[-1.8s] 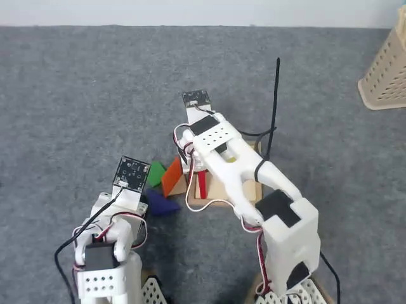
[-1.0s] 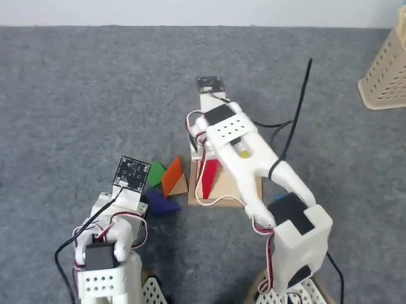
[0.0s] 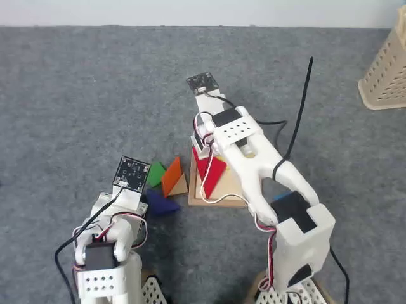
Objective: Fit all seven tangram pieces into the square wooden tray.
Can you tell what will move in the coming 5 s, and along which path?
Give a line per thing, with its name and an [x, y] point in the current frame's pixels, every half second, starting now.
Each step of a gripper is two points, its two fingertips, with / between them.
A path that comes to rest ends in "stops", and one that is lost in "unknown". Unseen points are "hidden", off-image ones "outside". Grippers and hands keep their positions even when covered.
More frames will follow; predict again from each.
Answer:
orange parallelogram: [172, 177] [172, 177] [172, 177] [172, 177] [172, 177] [172, 177] [172, 177] [172, 177] [172, 177] [170, 178] [163, 176]
left gripper: [127, 206]/[136, 209] [127, 206]/[136, 209] [127, 206]/[136, 209] [127, 206]/[136, 209] [127, 206]/[136, 209] [128, 206]/[137, 209] [133, 204]/[142, 207] [141, 190]/[154, 196] [150, 171]/[167, 179] [157, 171]/[177, 178] [157, 173]/[172, 179]
right gripper: [206, 158]/[218, 153] [214, 159]/[225, 155] [220, 166]/[229, 163] [225, 169]/[234, 166] [240, 173]/[249, 170] [262, 182]/[271, 179] [285, 205]/[294, 203] [296, 220]/[304, 218] stops

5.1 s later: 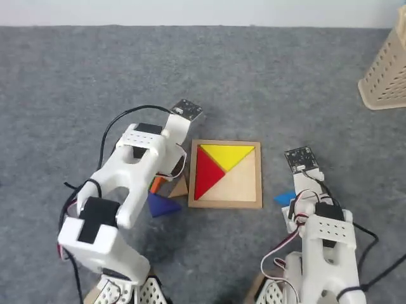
orange parallelogram: [162, 176] hidden hidden hidden hidden hidden [217, 191] [218, 192] stops
left gripper: [157, 173]/[170, 179] [185, 178]/[193, 187] [212, 183]/[216, 194] [212, 183]/[216, 194] [211, 182]/[216, 194] [207, 178]/[214, 190] [203, 179]/[210, 188] [201, 181]/[207, 189] [199, 179]/[205, 185] [194, 169]/[200, 175] [200, 175]/[206, 182]

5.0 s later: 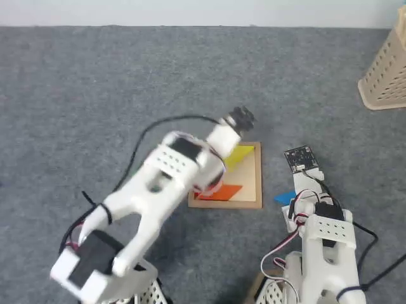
left gripper: [200, 175]/[206, 182] [209, 191]/[214, 198] [206, 193]/[211, 201] [215, 192]/[220, 199] [227, 190]/[232, 197] [234, 188]/[239, 195] [234, 187]/[239, 195] [234, 187]/[239, 194] [226, 181]/[232, 189] [207, 168]/[214, 175] [185, 177]/[192, 184]
right gripper: [296, 220]/[304, 219] [296, 220]/[304, 219] [296, 220]/[304, 219] [305, 220]/[314, 219] [313, 220]/[322, 219] stops

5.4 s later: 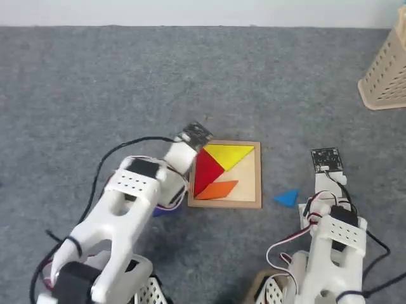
left gripper: [166, 188]/[174, 196] [171, 188]/[187, 200] [172, 186]/[187, 198] [170, 182]/[183, 193] [168, 178]/[179, 188] [173, 175]/[182, 185] [205, 175]/[212, 186] [222, 174]/[229, 185] [225, 172]/[233, 184] [223, 168]/[231, 180] [221, 164]/[229, 174]

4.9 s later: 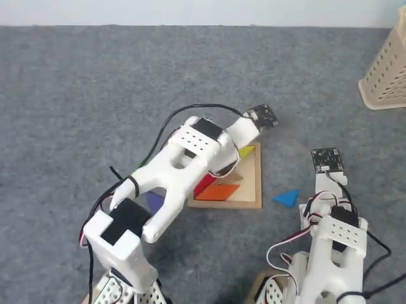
green square: [145, 175] [145, 175] [145, 175] [145, 175] [145, 175] [143, 177] [145, 178] [154, 178] [164, 179] stops
left gripper: [219, 163]/[228, 174] [227, 166]/[235, 175] [207, 160]/[216, 169] [187, 155]/[197, 163] [141, 157]/[157, 166] [132, 166]/[152, 177] [136, 171]/[158, 185] [146, 171]/[167, 185] [155, 171]/[176, 185] stops

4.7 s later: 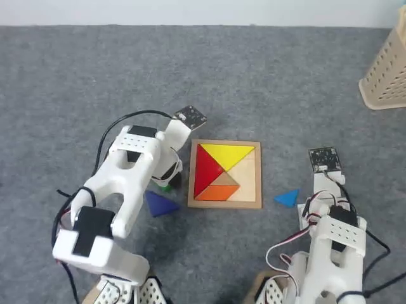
left gripper: [157, 172]/[177, 186] [157, 170]/[178, 183] [156, 165]/[174, 176] [154, 169]/[174, 183] [165, 170]/[184, 184] [178, 168]/[197, 182] [203, 166]/[221, 180] [228, 164]/[246, 178] [233, 163]/[251, 177] [233, 164]/[251, 179] [233, 164]/[253, 180]

